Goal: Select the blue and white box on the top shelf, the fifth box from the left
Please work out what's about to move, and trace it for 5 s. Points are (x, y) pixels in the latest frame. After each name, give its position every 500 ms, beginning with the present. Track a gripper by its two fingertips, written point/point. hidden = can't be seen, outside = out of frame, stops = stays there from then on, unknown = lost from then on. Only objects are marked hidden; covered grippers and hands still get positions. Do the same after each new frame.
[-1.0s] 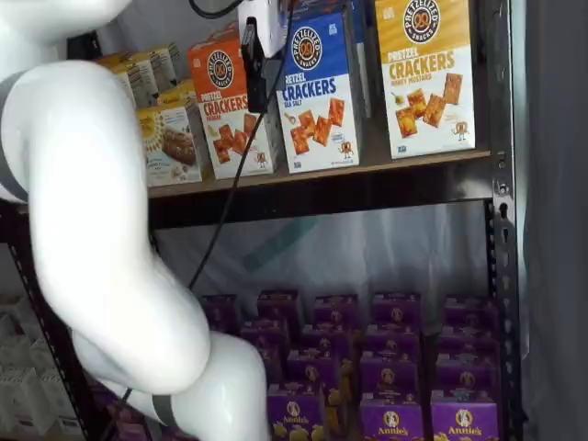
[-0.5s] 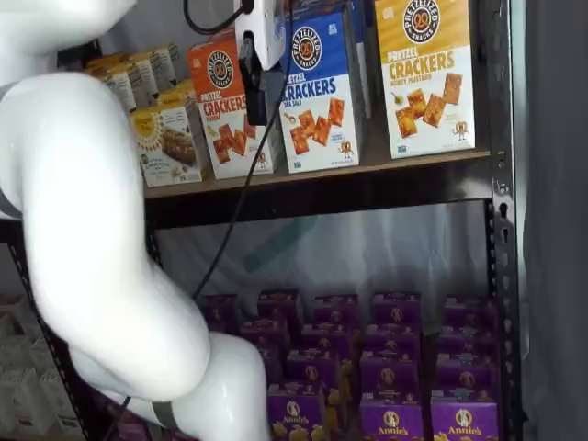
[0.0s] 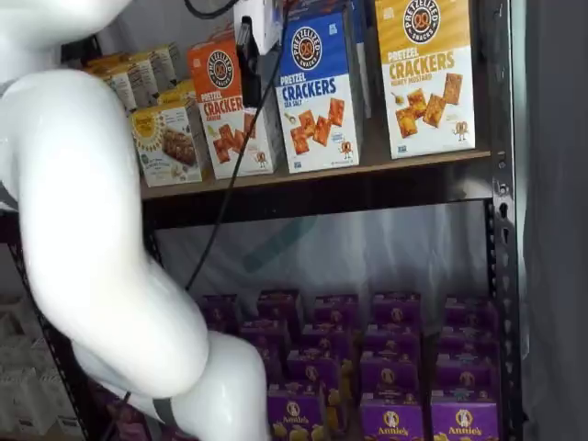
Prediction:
black two-finger gripper: (252, 107)/(269, 79) (246, 69)/(265, 42) (252, 56)/(270, 31) (258, 43)/(275, 20) (272, 41)/(287, 19) (283, 51)/(296, 29) (287, 58)/(300, 36) (287, 62)/(300, 40) (288, 65)/(301, 44) (291, 65)/(301, 47) (295, 65)/(302, 50)

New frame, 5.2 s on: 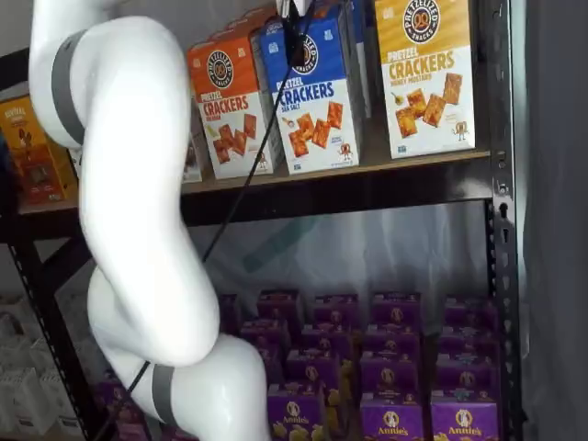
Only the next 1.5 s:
blue and white pretzel cracker box: (314, 93) (310, 95) (305, 98) (298, 106)
black two-finger gripper: (296, 65)/(302, 51) (292, 68)/(299, 54) (286, 71)/(294, 56) (277, 74)/(286, 59)

